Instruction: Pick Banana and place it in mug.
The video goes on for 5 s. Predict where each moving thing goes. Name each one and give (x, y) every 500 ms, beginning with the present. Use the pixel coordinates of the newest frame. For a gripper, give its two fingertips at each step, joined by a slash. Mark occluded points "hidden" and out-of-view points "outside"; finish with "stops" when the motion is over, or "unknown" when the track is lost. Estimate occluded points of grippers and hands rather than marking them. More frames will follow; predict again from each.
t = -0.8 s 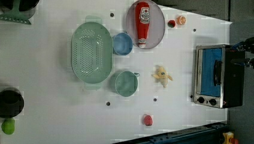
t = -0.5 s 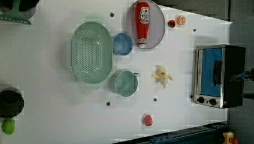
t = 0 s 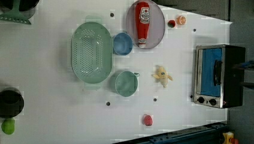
yellow peeled toy banana: (163, 76) (163, 76) (163, 76) (163, 77) (168, 75) (175, 70) (187, 73) (178, 79) (155, 85) (133, 87) (125, 84)
black robot gripper: (233, 66)/(240, 84) (183, 78)/(194, 87) (159, 81)/(171, 84) (158, 79)/(166, 81) (163, 76)/(169, 77) (171, 72)/(175, 73) (182, 75)/(186, 76) (173, 82)/(177, 83) (151, 87)/(155, 88) (135, 91)/(141, 90) (131, 86)/(143, 92)

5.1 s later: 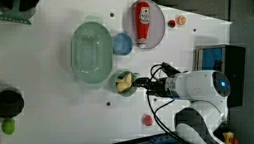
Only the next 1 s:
black robot gripper: (131, 84)/(145, 92) (159, 70)/(172, 82) outside

